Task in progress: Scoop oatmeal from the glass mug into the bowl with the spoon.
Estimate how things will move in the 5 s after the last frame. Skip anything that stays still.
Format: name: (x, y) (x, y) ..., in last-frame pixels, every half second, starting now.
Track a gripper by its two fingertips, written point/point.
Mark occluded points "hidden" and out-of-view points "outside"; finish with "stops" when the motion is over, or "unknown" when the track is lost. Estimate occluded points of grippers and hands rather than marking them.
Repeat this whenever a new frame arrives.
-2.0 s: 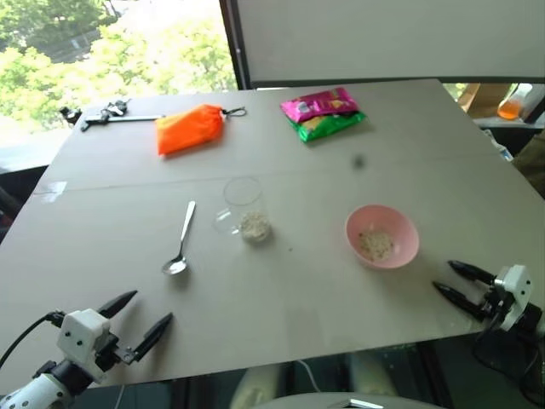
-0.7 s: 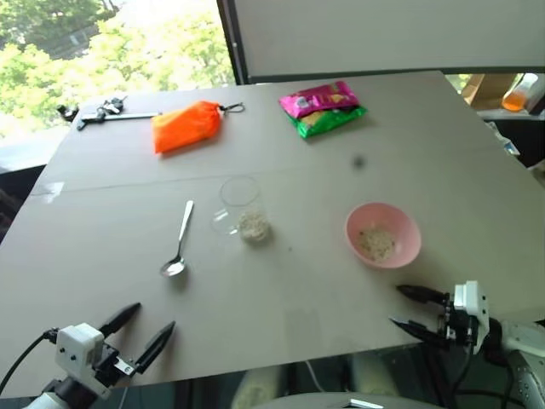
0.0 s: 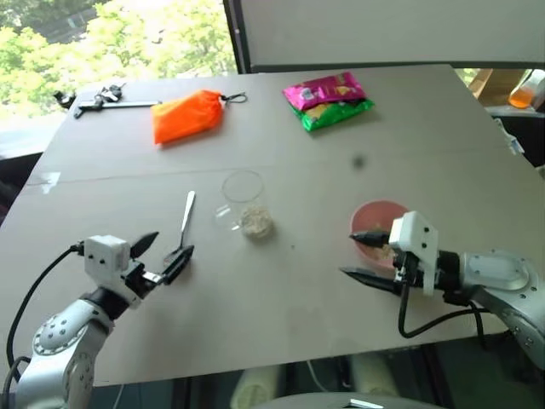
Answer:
metal spoon: (180, 242) (180, 242) (178, 241) (168, 238) (160, 239) (215, 212) (284, 243) (295, 241) (298, 237) (305, 227) (324, 209)
left gripper: (158, 232)/(193, 245) (164, 227)/(199, 233) (177, 233)/(203, 238) (169, 242)/(173, 244) (161, 243)/(167, 245) (217, 215)/(222, 218) (283, 244)/(287, 249) (294, 241)/(297, 247) (294, 239)/(298, 246) (268, 224)/(284, 234) (203, 193)/(248, 209)
right gripper: (349, 236)/(339, 268) (346, 230)/(336, 263) (341, 226)/(331, 260) (337, 222)/(327, 256) (331, 216)/(321, 249) (322, 194)/(310, 223) (313, 187)/(298, 205) (310, 199)/(298, 213) (309, 197)/(304, 202) (318, 187)/(313, 191) (339, 168)/(335, 171)

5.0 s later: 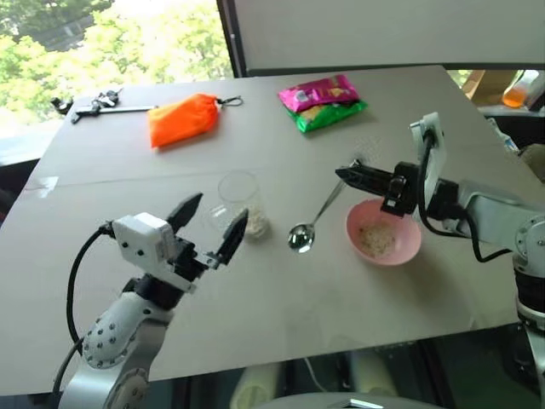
metal spoon: (324, 209) (334, 186) (338, 180) (339, 181) (338, 181) (303, 147) (283, 190) (283, 198) (290, 173) (300, 165) (308, 161)
glass mug: (245, 207) (245, 207) (245, 207) (247, 211) (250, 222) (257, 217) (267, 211) (274, 208) (277, 206) (282, 201) (286, 198)
left gripper: (203, 193)/(248, 209) (169, 213)/(218, 219) (199, 202)/(225, 210) (213, 201)/(225, 207) (219, 198)/(225, 199) (228, 190)/(233, 192) (240, 184)/(245, 186) (250, 178)/(255, 180) (253, 176)/(257, 177) (259, 172)/(263, 174) (261, 170)/(266, 172)
right gripper: (339, 168)/(335, 171) (352, 145)/(347, 148) (358, 139)/(353, 142) (358, 140)/(354, 143) (357, 141)/(353, 144) (324, 96)/(318, 101) (286, 157)/(282, 163) (286, 163)/(282, 168) (298, 132)/(294, 135) (312, 125)/(308, 129) (327, 122)/(324, 127)

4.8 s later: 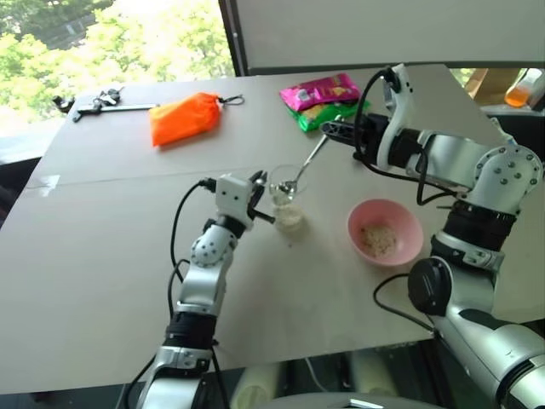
metal spoon: (307, 162) (309, 159) (312, 154) (315, 154) (321, 155) (338, 153) (377, 177) (410, 199) (414, 205) (407, 198) (387, 151)
glass mug: (286, 199) (285, 197) (286, 197) (290, 194) (292, 193) (295, 193) (298, 193) (302, 194) (307, 195) stops
left gripper: (262, 170)/(267, 172) (260, 170)/(265, 172) (260, 170)/(265, 172) (265, 168)/(269, 170) (268, 166)/(273, 168) (271, 166)/(275, 168) (274, 166)/(279, 168) (279, 167)/(284, 169) (284, 166)/(290, 169) stops
right gripper: (324, 123)/(320, 128) (332, 120)/(329, 125) (338, 117)/(335, 122) (344, 120)/(341, 125) (355, 124)/(351, 128) (377, 122)/(374, 127) (418, 150)/(414, 155) (447, 170)/(443, 175) (433, 170)/(429, 175) (416, 161)/(412, 165) (413, 109)/(409, 114)

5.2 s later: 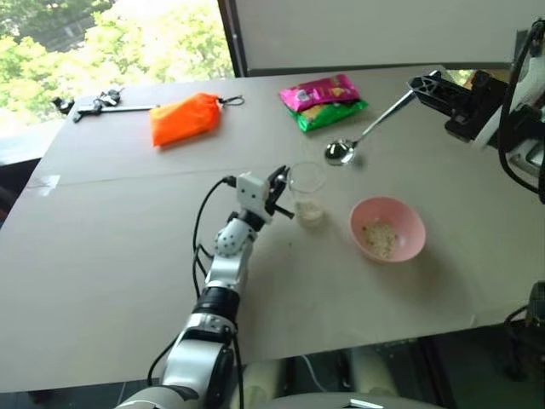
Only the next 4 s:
metal spoon: (376, 124) (328, 155) (280, 188) (228, 193) (232, 188) (232, 187) (234, 187) (236, 187) (238, 187)
glass mug: (307, 194) (304, 192) (276, 193) (238, 196) (243, 195) (244, 195) (245, 195) (247, 195) (250, 195)
left gripper: (285, 165)/(290, 168) (280, 164)/(284, 166) (250, 166)/(255, 169) (203, 182)/(222, 199) (203, 179)/(223, 192) (204, 177)/(224, 190) (205, 203)/(226, 213) (208, 241)/(229, 250) (214, 269)/(233, 280)
right gripper: (412, 78)/(408, 84) (346, 112)/(341, 117) (353, 78)/(348, 82) (391, 120)/(382, 124) (394, 120)/(387, 123) (392, 128)/(383, 130) (403, 168)/(393, 176) (425, 226)/(412, 242) (410, 269)/(395, 293)

